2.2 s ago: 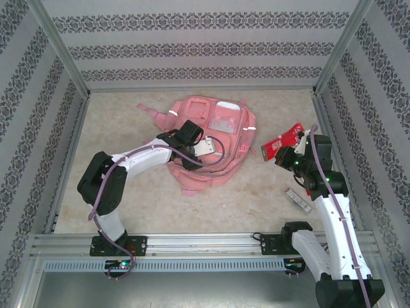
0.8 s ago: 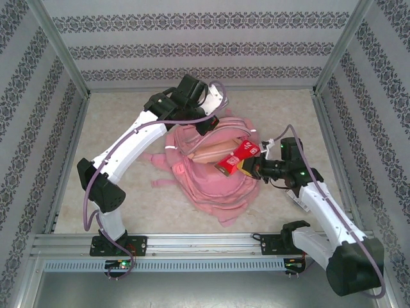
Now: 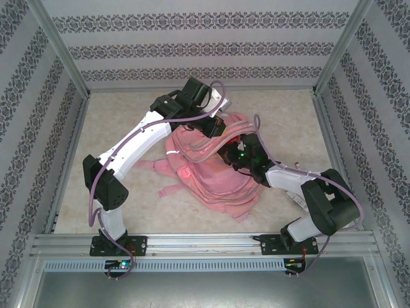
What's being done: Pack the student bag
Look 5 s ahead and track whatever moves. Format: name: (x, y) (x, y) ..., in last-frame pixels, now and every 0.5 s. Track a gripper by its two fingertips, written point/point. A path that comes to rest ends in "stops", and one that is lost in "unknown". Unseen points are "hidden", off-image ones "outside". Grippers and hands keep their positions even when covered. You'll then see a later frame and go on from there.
pink backpack: (213, 165) (211, 160) (210, 158) (207, 154) (204, 151) (204, 151) (203, 149) (196, 145) (194, 148) (193, 151) (191, 155)
robot's left gripper: (224, 131)/(224, 131) (223, 134)/(223, 134) (220, 141)/(220, 141) (212, 159)/(217, 163) (166, 138)/(184, 140) (168, 147)/(181, 148) (175, 174)/(187, 177) (173, 139)/(187, 144) (163, 150)/(175, 150) (171, 177)/(183, 179) (176, 170)/(181, 183)
robot's right gripper: (216, 151)/(216, 151) (209, 146)/(213, 152) (234, 152)/(239, 160) (266, 159)/(280, 168) (232, 176)/(243, 179) (230, 171)/(235, 172) (238, 146)/(244, 148) (234, 127)/(257, 126) (233, 163)/(247, 162) (235, 170)/(239, 171) (230, 147)/(236, 149)

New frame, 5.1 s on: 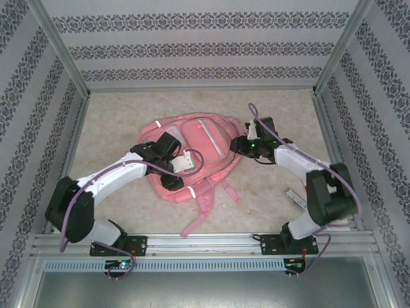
pink backpack: (191, 155) (194, 151) (197, 146) (198, 145) (198, 145) (199, 146) (198, 146) (197, 143) (195, 143) (192, 144) (190, 146)
robot's left gripper: (176, 171)/(180, 184) (178, 173)/(183, 190) (186, 175)/(187, 177) (192, 173)/(192, 173) (193, 172)/(193, 172) (192, 171)/(192, 171) (189, 170)/(190, 170) (173, 162)/(173, 162) (154, 145)/(158, 146) (153, 164)/(161, 159) (163, 170)/(170, 163)
robot's right gripper: (230, 147)/(237, 149) (236, 161)/(244, 163) (222, 173)/(231, 175) (208, 173)/(215, 174) (208, 175)/(215, 175) (215, 170)/(221, 170) (214, 170)/(214, 170) (220, 164)/(220, 164) (212, 172)/(212, 172) (194, 183)/(194, 183) (185, 188)/(185, 188)

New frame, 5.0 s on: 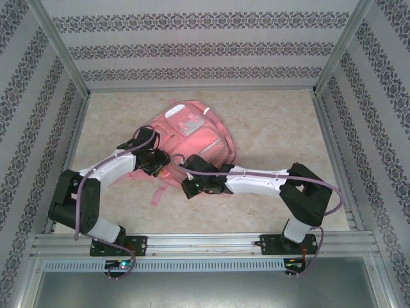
robot's left gripper: (163, 170)/(170, 163) (164, 162)/(164, 162) (164, 151)/(165, 151) (146, 143)/(155, 139) (148, 174)/(158, 168) (156, 169)/(156, 168) (149, 162)/(149, 162) (148, 140)/(153, 138) (158, 154)/(167, 150) (164, 173)/(171, 168) (166, 171)/(173, 167)
robot's right gripper: (185, 188)/(185, 188) (195, 185)/(195, 185) (214, 171)/(214, 171) (179, 186)/(179, 186) (172, 186)/(172, 186) (171, 185)/(171, 185) (202, 184)/(202, 184) (200, 178)/(200, 178) (185, 187)/(185, 187) (193, 186)/(193, 186) (220, 172)/(221, 172)

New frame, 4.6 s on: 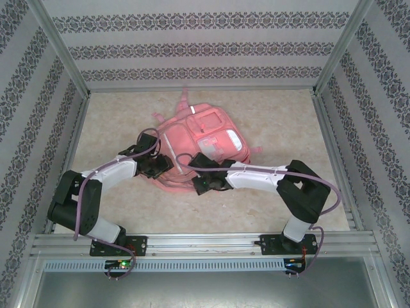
pink backpack: (197, 147) (198, 146) (199, 146) (199, 146) (199, 146) (198, 145) (197, 144) (201, 146) (209, 149) (217, 151) (220, 153)
robot's left gripper: (164, 173)/(170, 168) (166, 171)/(172, 167) (166, 154)/(177, 156) (169, 158)/(181, 157) (152, 159)/(161, 153) (152, 165)/(157, 162) (153, 164)/(155, 163) (156, 169)/(158, 168) (166, 176)/(167, 175) (180, 176)/(181, 176) (183, 177)/(189, 175)
robot's right gripper: (201, 183)/(201, 183) (222, 171)/(224, 171) (228, 164)/(241, 164) (205, 179)/(217, 168) (205, 173)/(207, 167) (202, 176)/(204, 167) (200, 172)/(202, 166) (196, 174)/(199, 170) (198, 180)/(198, 180) (199, 188)/(202, 187) (201, 195)/(207, 187)

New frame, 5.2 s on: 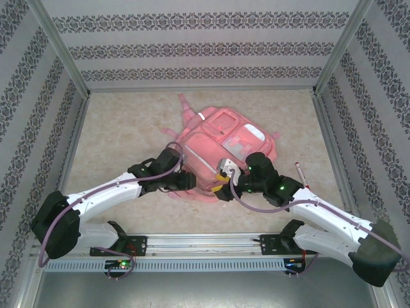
pink backpack: (221, 153) (221, 152) (220, 150) (221, 151) (223, 153) (224, 155) (226, 158) (226, 161) (226, 164) (225, 157) (221, 158)
robot's left gripper: (188, 184)/(195, 183) (202, 191)/(207, 198) (204, 184)/(208, 194) (205, 179)/(209, 187) (204, 173)/(212, 183) (204, 173)/(206, 174) (199, 182)/(199, 182) (181, 169)/(182, 169) (192, 176)/(192, 176) (188, 172)/(188, 172) (181, 169)/(181, 169)
robot's right gripper: (212, 190)/(216, 179) (223, 184)/(222, 172) (215, 171)/(215, 171) (215, 172)/(215, 171) (214, 168)/(214, 168) (214, 172)/(214, 172) (211, 177)/(211, 177) (216, 180)/(216, 177) (204, 186)/(207, 171) (211, 174)/(211, 174) (221, 177)/(223, 164)

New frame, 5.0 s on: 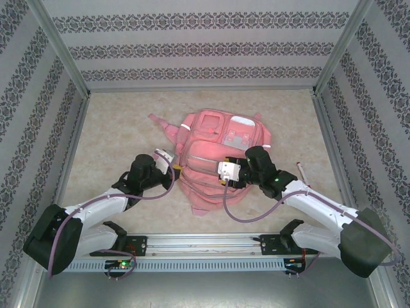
pink backpack: (221, 158) (225, 165) (224, 170) (223, 174) (223, 175) (222, 172) (222, 167) (222, 161) (222, 158) (222, 157) (224, 155)
white marker with red cap: (305, 178) (305, 178) (305, 178) (305, 178) hidden hidden hidden hidden (295, 168) (275, 157) (246, 160)
robot's left gripper: (181, 169)/(181, 169) (192, 174)/(192, 174) (170, 165)/(170, 165) (174, 153)/(184, 162) (208, 176)/(208, 199) (218, 170)/(222, 193) (216, 168)/(216, 168) (206, 157)/(206, 157) (207, 157)/(207, 157) (211, 152)/(211, 152) (217, 146)/(217, 146)
robot's right gripper: (221, 177)/(223, 164) (206, 174)/(206, 173) (212, 185)/(212, 184) (209, 182)/(219, 159) (277, 147)/(298, 158) (289, 160)/(308, 175) (300, 173)/(316, 187) (297, 179)/(310, 187) (292, 174)/(293, 175) (268, 154)/(268, 155) (239, 166)/(239, 166)

